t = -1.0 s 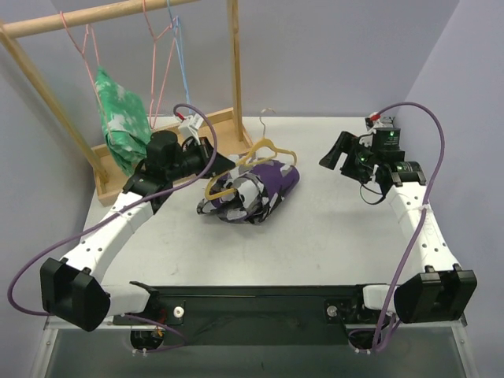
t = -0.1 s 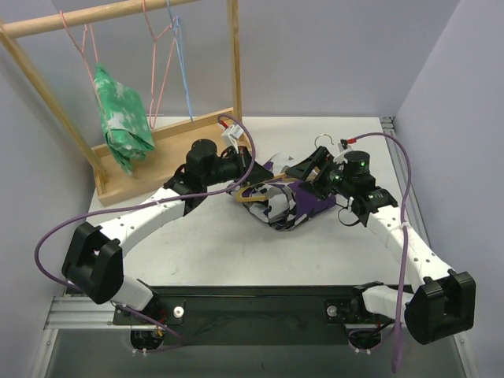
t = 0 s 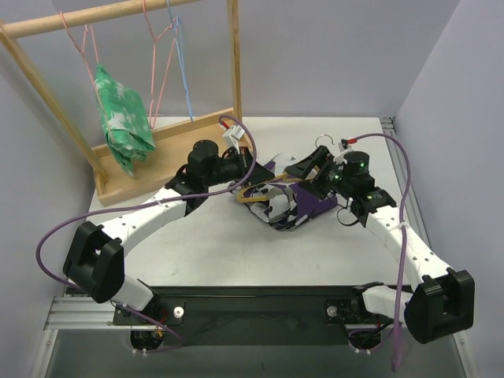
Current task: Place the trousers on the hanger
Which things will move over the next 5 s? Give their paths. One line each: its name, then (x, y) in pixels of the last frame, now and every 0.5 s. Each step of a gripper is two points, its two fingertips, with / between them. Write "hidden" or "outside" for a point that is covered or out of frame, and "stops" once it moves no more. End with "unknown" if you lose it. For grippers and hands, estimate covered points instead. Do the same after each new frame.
purple camouflage trousers: (285, 197) (288, 196) (291, 195) (285, 190) (277, 183) (276, 183) (276, 183) (276, 183) (282, 184) (274, 186) (247, 181)
yellow hanger: (291, 178) (294, 177) (296, 176) (295, 176) (293, 175) (293, 175) (293, 175) (294, 175) (294, 175) (269, 174) (230, 166)
left gripper: (275, 174)/(273, 178) (277, 174)/(275, 178) (279, 175)/(277, 179) (274, 166)/(267, 160) (268, 156)/(254, 137) (280, 149)/(275, 127) (292, 178)/(296, 155) (294, 194)/(302, 175) (288, 192)/(294, 182) (258, 188)/(262, 183) (222, 183)/(226, 179)
right gripper: (285, 169)/(300, 185) (290, 162)/(304, 178) (293, 156)/(307, 171) (293, 156)/(303, 167) (293, 157)/(299, 163) (293, 156)/(298, 163) (295, 156)/(300, 163) (297, 156)/(302, 162) (299, 157)/(304, 163) (296, 157)/(306, 169) (303, 167)/(318, 183)

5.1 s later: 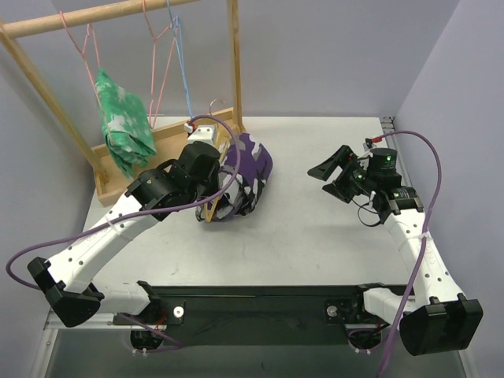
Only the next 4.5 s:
purple camouflage trousers: (236, 178) (235, 157) (232, 135) (228, 130) (221, 122) (218, 112) (192, 88) (197, 91) (200, 99) (202, 106)
yellow hanger: (218, 163) (220, 129) (218, 99) (210, 96) (201, 90) (198, 81) (187, 61) (188, 61) (189, 64) (188, 66)
green tie-dye garment: (124, 120) (124, 120) (124, 121) (123, 123) (118, 120) (116, 118) (106, 121) (108, 120) stops
pink wire hanger: (161, 63) (161, 63) (161, 63) (160, 62) (157, 61) (145, 62) stops
blue wire hanger: (181, 58) (181, 58) (181, 58) (180, 58) (182, 57) (183, 56) (172, 57) (167, 57) stops
left gripper: (213, 181)/(217, 178) (218, 146)/(223, 142) (218, 116)/(223, 113) (209, 112)/(214, 109) (200, 103)/(205, 100) (195, 93)/(200, 90) (189, 76)/(193, 73) (190, 76)/(195, 74) (189, 85)/(200, 82) (188, 94)/(206, 90)
right gripper: (308, 172)/(323, 188) (309, 171)/(324, 188) (308, 169)/(323, 185) (308, 165)/(322, 182) (307, 164)/(321, 181) (307, 163)/(321, 180) (313, 162)/(327, 178) (319, 160)/(332, 177) (323, 158)/(336, 174) (328, 156)/(341, 172)

